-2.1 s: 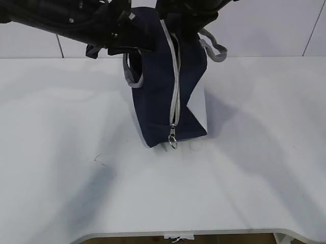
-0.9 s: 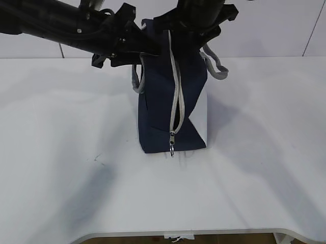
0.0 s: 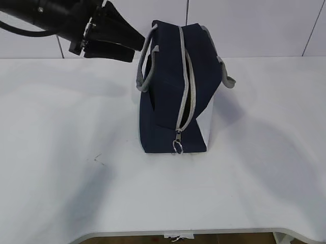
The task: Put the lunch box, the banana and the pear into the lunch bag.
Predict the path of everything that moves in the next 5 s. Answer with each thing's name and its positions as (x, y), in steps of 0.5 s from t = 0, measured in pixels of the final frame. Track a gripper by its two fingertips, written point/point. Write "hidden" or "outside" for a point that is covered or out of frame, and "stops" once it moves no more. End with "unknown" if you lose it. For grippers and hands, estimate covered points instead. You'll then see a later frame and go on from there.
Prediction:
robot's left gripper: (139, 58)/(148, 47) (86, 54)/(101, 50) (51, 33)/(70, 33) (59, 31)/(78, 30) (61, 31)/(79, 30) (61, 31)/(79, 30) (61, 31)/(79, 30) (61, 32)/(79, 30) (61, 32)/(79, 30) (63, 31)/(81, 30) (68, 31)/(84, 29)
robot's right gripper: outside (224, 0)/outside (230, 50)/(252, 46) (200, 62)/(220, 54) (204, 126)/(222, 115) (188, 155)/(204, 144) (175, 161)/(190, 152) (171, 155)/(186, 147) (172, 158)/(184, 152) (177, 152)/(180, 151) (179, 147)/(179, 147)

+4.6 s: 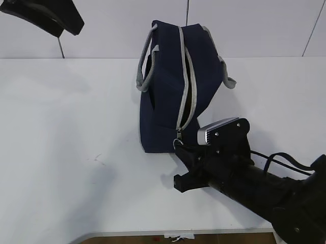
navy lunch bag with grey zipper: (178, 87) (180, 86) (177, 82) (174, 81) (170, 74) (167, 70) (167, 69) (167, 70) (168, 71) (167, 73) (165, 74)
robot's left gripper: (65, 31)/(82, 30) (69, 31)/(85, 28) (73, 30)/(88, 27) (73, 30)/(89, 27) (80, 82)/(95, 84) (102, 75)/(117, 78) (126, 71)/(140, 75) (139, 73)/(158, 76) (151, 74)/(152, 74) (147, 81)/(147, 81) (143, 79)/(144, 80)
robot's right gripper: (179, 151)/(179, 151) (180, 139)/(180, 139) (188, 111)/(188, 111) (178, 69)/(178, 69) (168, 32)/(168, 32) (165, 18)/(165, 18) (165, 15)/(165, 15) (165, 15)/(165, 15) (165, 16)/(165, 16) (172, 7)/(172, 7) outside

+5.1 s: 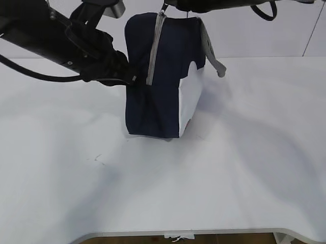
navy lunch bag with grey zipper: (164, 74) (163, 75) (161, 85) (159, 94) (156, 103) (154, 105) (154, 105) (152, 104) (150, 98) (149, 93) (147, 101)
robot's left gripper: (143, 81)/(143, 81) (141, 87)/(141, 87) (133, 98)/(133, 98) (124, 107)/(125, 107) (121, 85)/(137, 87) (110, 41)/(126, 36) (136, 48)/(151, 42) (148, 54)/(149, 54) (147, 45)/(147, 45) (148, 32)/(148, 32) (143, 28)/(143, 28)
robot's right gripper: outside outside (183, 9)/(183, 9) (184, 24)/(184, 24) (173, 22)/(173, 22) (173, 21)/(173, 21) (173, 21)/(173, 21) (173, 21)/(173, 21) (176, 20)/(176, 20) (189, 28)/(189, 28) (188, 53)/(188, 53)

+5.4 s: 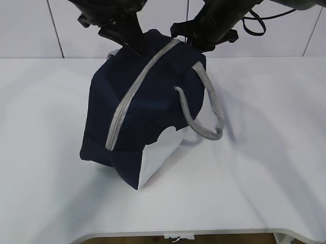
navy lunch bag with grey zipper: (145, 108) (143, 111) (141, 113) stops
robot's left gripper: (149, 51)/(149, 51) (146, 62)/(146, 62) (133, 64)/(141, 64) (102, 20)/(118, 21) (21, 5)/(39, 9) outside stops
robot's right gripper: (189, 55)/(190, 55) (190, 54)/(206, 53) (203, 18)/(222, 16) (236, 5)/(259, 2) (313, 8)/outside outside outside stops

